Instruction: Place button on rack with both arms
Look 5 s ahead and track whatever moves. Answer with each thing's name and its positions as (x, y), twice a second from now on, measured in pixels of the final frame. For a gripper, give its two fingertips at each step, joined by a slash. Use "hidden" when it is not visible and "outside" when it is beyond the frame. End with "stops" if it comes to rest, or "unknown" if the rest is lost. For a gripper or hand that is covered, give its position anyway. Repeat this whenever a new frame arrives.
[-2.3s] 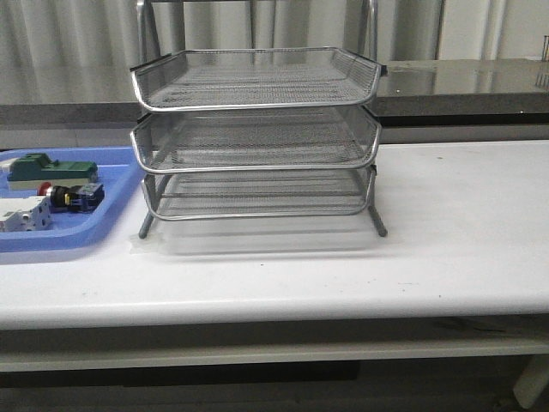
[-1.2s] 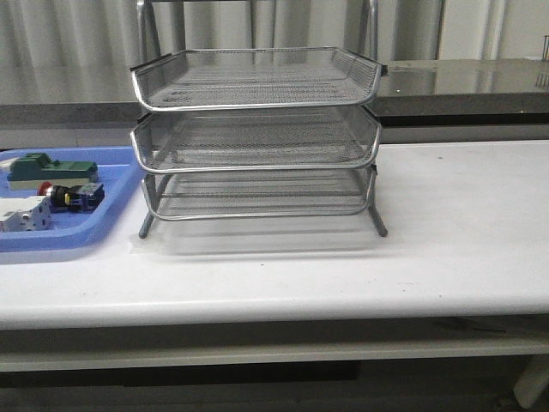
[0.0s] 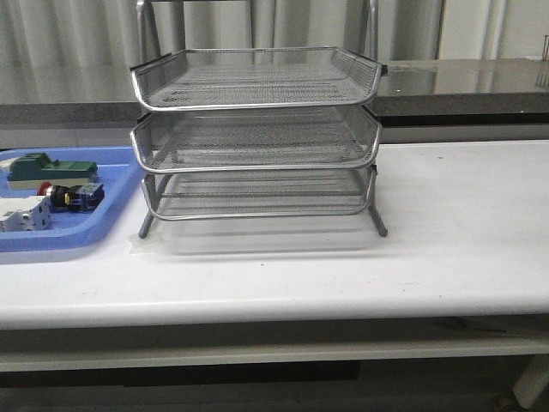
silver mesh tray: (256, 140) (256, 140) (256, 140) (256, 140) (256, 140) (256, 140) (256, 140) (255, 144) (254, 152) (255, 168) (256, 178)
robot's right gripper: outside outside outside outside (437, 111)/(476, 142) (373, 136)/(406, 160) (340, 142)/(368, 167) (345, 155)/(354, 163) (350, 173)/(359, 181) (383, 209)/(395, 219) (402, 228)/(419, 242)

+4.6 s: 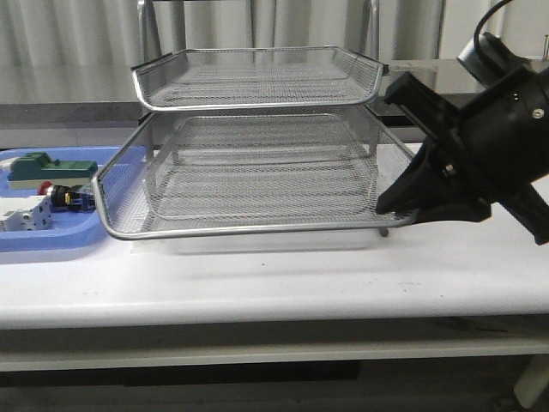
robot's right gripper: (392, 219)/(403, 230) (400, 226)/(429, 249) (417, 154)/(467, 189) (450, 56)/(501, 92) outside/(547, 16) outside outside outside outside stops

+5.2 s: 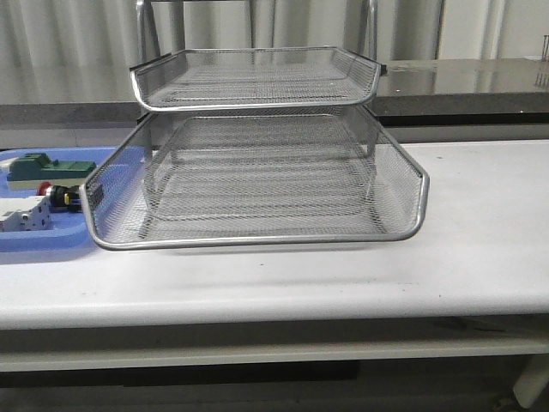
red-capped push button: (71, 197) (71, 197) (71, 197) (71, 197) (71, 197) (71, 197) (71, 197) (71, 197) (68, 187) (53, 131) (29, 67)
robot's left gripper: outside outside outside outside (14, 79)/(35, 103) (58, 146)/(72, 168) (68, 182)/(80, 203) (76, 192)/(88, 213) (78, 190)/(85, 202) (56, 135)/(65, 145) (27, 52)/(43, 61)

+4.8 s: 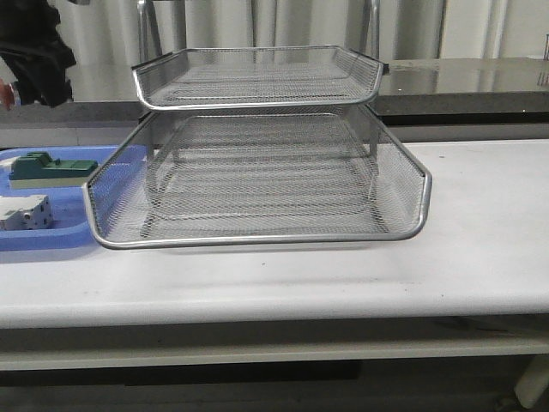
red-capped push button: (35, 93) (21, 29) (151, 73) (234, 129) (254, 163) (255, 171) (255, 177) (256, 182) stops
robot's left gripper: (38, 88)/(52, 97) (28, 22)/(46, 29) (162, 58)/(176, 65) (272, 129)/(287, 141) (275, 166)/(290, 178) (269, 161)/(295, 185) (274, 121)/(305, 140) outside outside outside outside

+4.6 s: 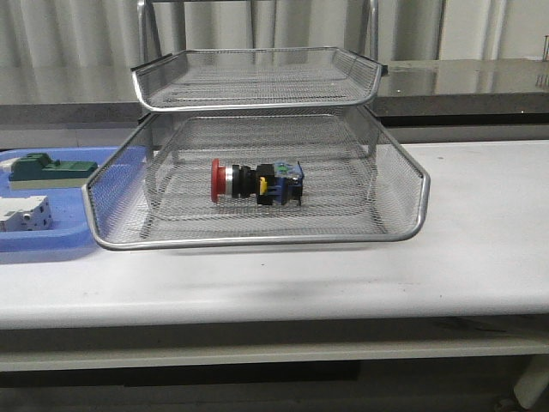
red-capped push button: (256, 182) (256, 182) (256, 182) (256, 182) (256, 182) (256, 182) (256, 182) (256, 182) (256, 182) (256, 179) (252, 159)
silver mesh tray: (255, 179) (255, 179) (255, 179) (255, 179) (255, 179) (255, 179) (255, 179) (255, 179) (255, 179) (256, 177) (254, 154)
robot's right gripper: outside outside outside outside outside outside (514, 201)/(514, 201) (369, 267)/(369, 267) (302, 302)/(302, 302) (297, 299)/(297, 299) (274, 237)/(274, 237)

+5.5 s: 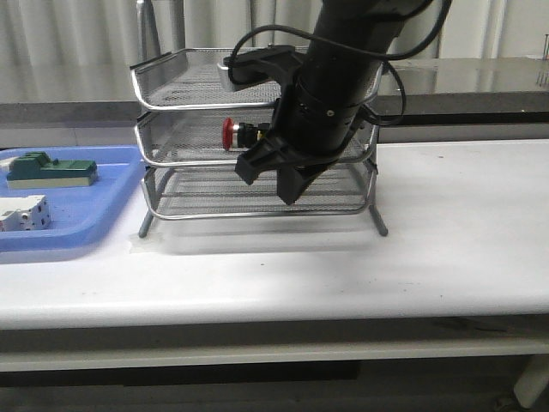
robot's right gripper: (286, 194)/(286, 194) (299, 200)/(299, 200) (347, 164)/(347, 164) (510, 99)/(510, 99) outside outside outside outside outside outside outside

